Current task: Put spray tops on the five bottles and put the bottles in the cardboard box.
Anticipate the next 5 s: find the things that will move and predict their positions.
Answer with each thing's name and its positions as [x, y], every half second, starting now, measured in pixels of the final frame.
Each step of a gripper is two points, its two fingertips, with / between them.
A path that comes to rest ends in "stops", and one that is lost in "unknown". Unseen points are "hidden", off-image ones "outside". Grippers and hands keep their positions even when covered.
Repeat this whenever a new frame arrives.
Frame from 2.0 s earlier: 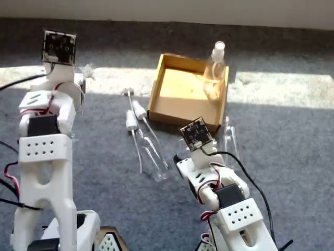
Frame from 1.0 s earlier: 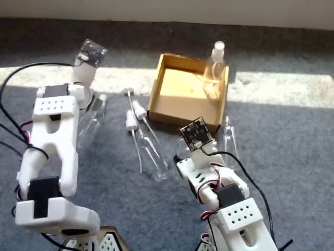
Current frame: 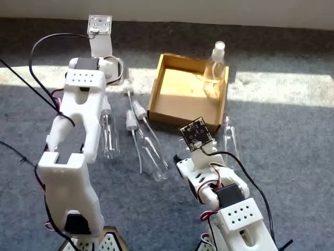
white spray top with tube: [132, 107] [128, 102] [124, 97] [119, 90] [110, 85] [97, 108] [104, 127] [106, 114] [110, 113] [115, 113] [124, 114]
white spray top with tube: [135, 138] [130, 138] [125, 139] [122, 139] stops
clear plastic bottle: [189, 153] [189, 153] [189, 153] [189, 153] [189, 153] [185, 154] [168, 163] [155, 169] [153, 168] [151, 167] [157, 162]
clear plastic bottle: [153, 156] [153, 156] [153, 156] [153, 156] [153, 156] [153, 156] [152, 154] [149, 149] stops
left gripper: [106, 91]/[120, 91] [111, 89]/[122, 89] [115, 87]/[124, 87] [115, 78]/[123, 78] [105, 66]/[114, 66] [94, 83]/[104, 82] [97, 96]/[112, 95] [95, 82]/[110, 80] [98, 81]/[112, 78] [101, 80]/[115, 76] [111, 80]/[126, 77]
right gripper: [176, 156]/[196, 144] [176, 156]/[196, 144] [176, 156]/[196, 144] [176, 156]/[196, 144] [176, 156]/[196, 144] [173, 158]/[193, 145] [157, 168]/[175, 153] [145, 173]/[161, 157] [143, 173]/[157, 156] [140, 174]/[153, 155] [147, 166]/[161, 149]

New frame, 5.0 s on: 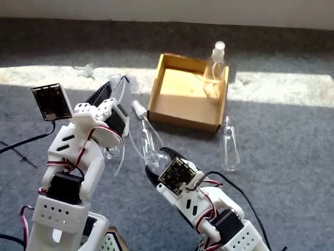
white spray top with tube: [124, 114] [123, 112] [133, 115] [137, 115] [142, 116] [148, 119] [156, 127] [163, 135] [169, 140] [171, 140] [172, 140]
clear plastic bottle: [157, 162] [158, 162] [158, 162] [158, 162] [158, 162] [160, 160] [165, 156] [170, 152] [173, 150] stops
left gripper: [111, 80]/[126, 77] [110, 78]/[125, 74] [121, 81]/[136, 77] [126, 80]/[141, 78] [132, 80]/[146, 78] [138, 84]/[152, 83] [148, 95]/[162, 95] [157, 106]/[171, 108] [156, 110]/[174, 114] [140, 104]/[168, 111] [146, 97]/[174, 103]
right gripper: [147, 166]/[161, 149] [148, 167]/[162, 150] [148, 167]/[162, 150] [148, 167]/[162, 150] [148, 167]/[162, 150] [149, 164]/[164, 148] [153, 157]/[169, 142] [157, 150]/[174, 137] [159, 146]/[178, 134] stops

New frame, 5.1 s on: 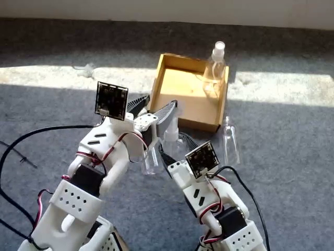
white spray top with tube: [172, 140] [180, 139] [188, 127] [196, 99] [185, 114] [183, 121] [187, 124] [192, 127] [202, 87] [208, 78] [213, 82]
clear plastic bottle: [174, 149] [182, 146] [188, 136] [193, 115] [184, 127] [182, 132] [186, 133] [190, 133] [200, 94] [206, 87] [211, 91]
left gripper: [149, 96]/[176, 101] [148, 97]/[175, 105] [145, 109]/[175, 124] [139, 139]/[176, 163] [138, 137]/[176, 160] [137, 136]/[176, 157] [136, 135]/[175, 154] [135, 133]/[174, 151] [137, 135]/[175, 155] stops
right gripper: [160, 145]/[180, 133] [168, 140]/[190, 131] [175, 126]/[198, 120] [182, 99]/[207, 97] [170, 116]/[196, 111] [168, 122]/[194, 117] [173, 121]/[199, 116] [178, 119]/[204, 115] [189, 82]/[212, 80] [195, 74]/[217, 73] [202, 76]/[223, 76]

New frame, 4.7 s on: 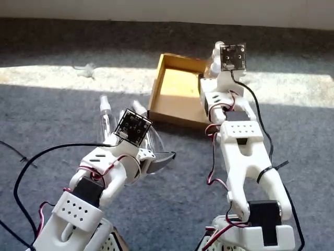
white spray top with tube: [212, 79] [214, 84] [214, 84] [214, 84] [214, 84] [215, 85] [216, 86] [216, 87] [216, 88] [216, 88] hidden
clear plastic bottle: [210, 89] [212, 93] [212, 93] [212, 93] [212, 93] [213, 95] [213, 96] [213, 97] [213, 98] [213, 98] hidden
left gripper: [137, 135]/[175, 155] [137, 135]/[175, 155] [137, 135]/[175, 155] [137, 135]/[175, 155] [137, 135]/[175, 155] [137, 135]/[175, 155] [137, 135]/[175, 155] [137, 135]/[175, 155] [137, 135]/[175, 155] [137, 135]/[175, 155] [127, 131]/[166, 146]
right gripper: [200, 75]/[222, 74] [203, 77]/[224, 77] [203, 78]/[224, 77] [204, 77]/[225, 77] [205, 77]/[227, 77] [207, 76]/[231, 77] [208, 75]/[234, 77] [210, 72]/[236, 74] [211, 63]/[238, 65] [215, 51]/[244, 52] [200, 57]/[232, 54]

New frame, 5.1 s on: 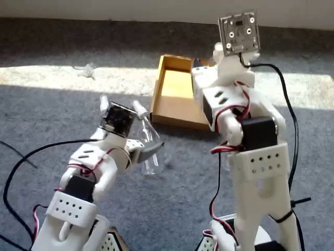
clear plastic bottle: [149, 149] [149, 149] [149, 149] [149, 149] [149, 152] [173, 167] [223, 167] [243, 158] stops
clear plastic bottle: [232, 145] [232, 145] [232, 145] [232, 145] [232, 145] [232, 145] [246, 145] [259, 154] stops
left gripper: [124, 130]/[164, 143] [18, 116]/[58, 109] outside outside outside [9, 131]/[46, 123] [89, 99]/[124, 97] [119, 95]/[150, 90] [115, 110]/[145, 112] [112, 115]/[138, 122] [115, 123]/[129, 128]
right gripper: [196, 60]/[229, 55] [170, 110]/[200, 98] [139, 138]/[164, 126] [138, 146]/[161, 135] [140, 150]/[158, 142] [164, 167]/[181, 160] [214, 168]/[231, 164] [234, 158]/[252, 156] [234, 158]/[252, 156] [231, 160]/[251, 156] [231, 160]/[251, 156]

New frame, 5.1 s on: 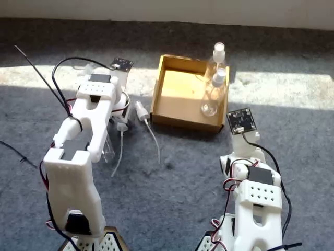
white spray top with tube: [121, 140] [118, 139] [114, 143] [108, 149] [108, 161] [112, 169] stops
clear plastic bottle: [241, 158] [241, 158] [241, 154] [242, 148] [242, 144] [241, 141] stops
left gripper: [115, 124]/[127, 129] [116, 124]/[127, 127] [112, 127]/[123, 130] [107, 132]/[118, 135] [108, 139]/[118, 142] [112, 148]/[123, 151] stops
right gripper: [231, 160]/[251, 156] [231, 160]/[251, 156] [240, 163]/[262, 159] [253, 167]/[277, 163] [262, 165]/[286, 161] [265, 162]/[289, 159] [268, 161]/[293, 160] [271, 157]/[296, 156] [271, 161]/[294, 155] [269, 164]/[291, 157] [269, 165]/[292, 157]

